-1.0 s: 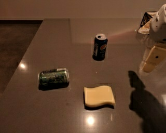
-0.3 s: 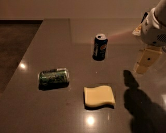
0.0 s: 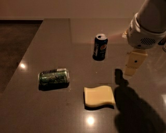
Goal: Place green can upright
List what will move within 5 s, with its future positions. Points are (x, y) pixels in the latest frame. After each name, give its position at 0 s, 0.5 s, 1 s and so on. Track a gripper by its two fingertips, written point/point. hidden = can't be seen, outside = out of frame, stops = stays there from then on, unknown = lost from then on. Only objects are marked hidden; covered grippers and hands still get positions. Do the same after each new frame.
green can: (54, 77) (54, 77) (54, 77) (54, 77) (54, 77) (54, 77) (54, 77) (54, 77) (53, 75) (61, 66) (63, 57)
robot gripper: (127, 77)/(127, 59) (111, 82)/(110, 63) (94, 87)/(92, 66) (80, 91)/(78, 70) (68, 94)/(67, 72) (62, 95)/(60, 73) (56, 96)/(54, 73) (53, 90)/(52, 73) (51, 85)/(51, 71) (58, 73)/(59, 61) (59, 63)/(61, 51)

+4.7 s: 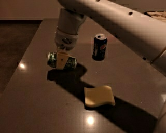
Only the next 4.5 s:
green can: (62, 61) (63, 55) (65, 51) (69, 50) (74, 51) (77, 54) (79, 56) (80, 59) (80, 60) (80, 62)
robot gripper: (59, 68)/(60, 56) (59, 61)/(61, 48) (60, 56)/(64, 44) (63, 54)/(67, 43) (68, 55)/(71, 44) (71, 58)/(74, 47) (73, 61)/(76, 49) (75, 63)/(77, 52) (75, 65)/(77, 52) (75, 67)/(77, 52)

